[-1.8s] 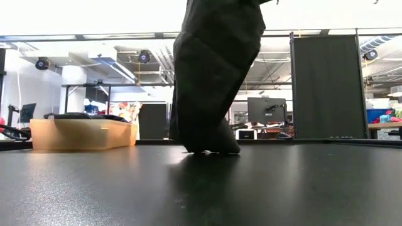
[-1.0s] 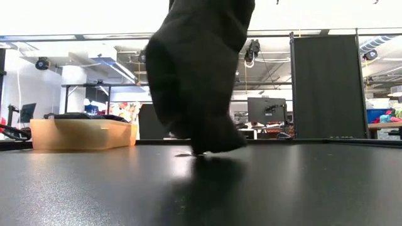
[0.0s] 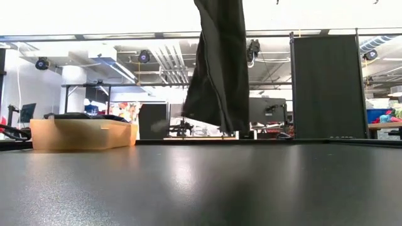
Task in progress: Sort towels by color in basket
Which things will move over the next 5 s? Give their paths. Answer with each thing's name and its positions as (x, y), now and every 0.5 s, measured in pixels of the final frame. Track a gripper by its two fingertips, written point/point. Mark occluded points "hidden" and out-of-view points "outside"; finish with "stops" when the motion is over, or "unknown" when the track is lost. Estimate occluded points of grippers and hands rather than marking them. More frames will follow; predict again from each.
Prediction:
black towel with tag: (220, 53) (222, 51) (224, 50) (226, 50) (227, 52) (218, 47) (188, 22) (150, 6) (163, 26) (170, 28) (171, 20)
left gripper: outside outside (191, 5)/(189, 3) (202, 5)/(199, 2) outside outside outside outside outside outside outside

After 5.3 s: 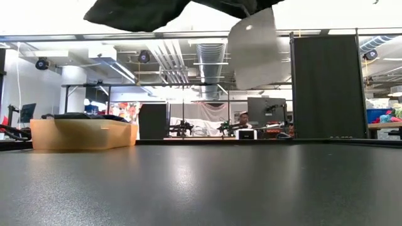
black towel with tag: (173, 4) (219, 22) (227, 15) (214, 9) (179, 4) (180, 4) (188, 5) (187, 6) (197, 12) (201, 14) (202, 15)

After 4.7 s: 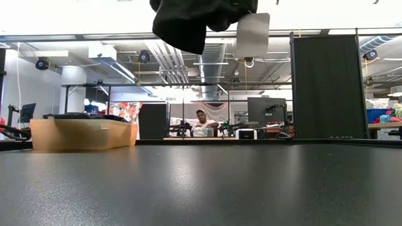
black towel with tag: (201, 14) (202, 15) (165, 44) (127, 73) (102, 99) (96, 112) (95, 117) (95, 119) (97, 115) stops
left gripper: outside (186, 5)/(183, 3) (158, 31)/(155, 29) (129, 57)/(127, 55) (111, 93)/(109, 91) (110, 116)/(107, 115) (110, 124)/(107, 123) (110, 124)/(109, 123) (109, 107)/(113, 106) (112, 90)/(114, 89) (110, 102)/(110, 101)

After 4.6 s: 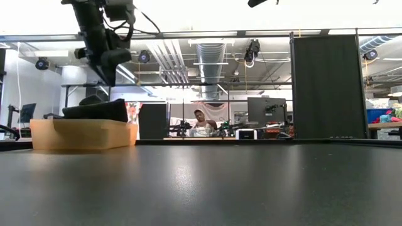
black towel with tag: (96, 113) (95, 117) (94, 121) stops
left gripper: (112, 87)/(114, 86) (109, 106)/(109, 105) (105, 126)/(104, 125) (104, 134)/(102, 133) (104, 122)/(102, 121) (104, 121)/(102, 120) (104, 132)/(103, 130) (105, 131)/(103, 130) (104, 131)/(102, 129) (101, 130)/(99, 128) (98, 128)/(97, 127)

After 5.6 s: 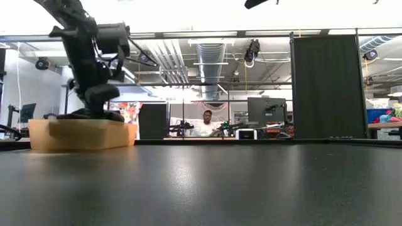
left gripper: (100, 122)/(99, 121) (119, 95)/(117, 94) (133, 47)/(133, 43) (128, 38)/(128, 34) (121, 37)/(121, 33) (116, 40)/(116, 36) (112, 61)/(112, 58) (110, 68)/(110, 65) (110, 78)/(110, 75) (111, 91)/(111, 87) (111, 96)/(111, 93)
right gripper: (247, 8)/(245, 4) (247, 8)/(244, 5) (231, 8)/(228, 4) (241, 6)/(240, 3) (259, 6)/(258, 2) (277, 7)/(277, 3) (294, 16)/(298, 9) (311, 15)/(317, 7) outside outside (317, 31)/(318, 28)

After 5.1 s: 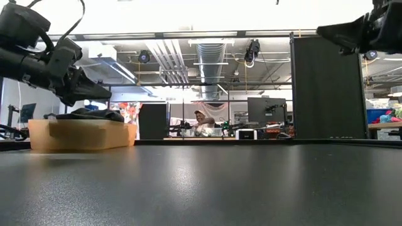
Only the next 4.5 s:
left gripper: (111, 97)/(111, 94) (113, 83)/(112, 80) (114, 69)/(114, 66) (116, 55)/(115, 51) (116, 60)/(116, 56) (117, 63)/(117, 59) (118, 65)/(117, 62) (118, 66)/(117, 63) (119, 68)/(118, 65) (119, 71)/(118, 68)

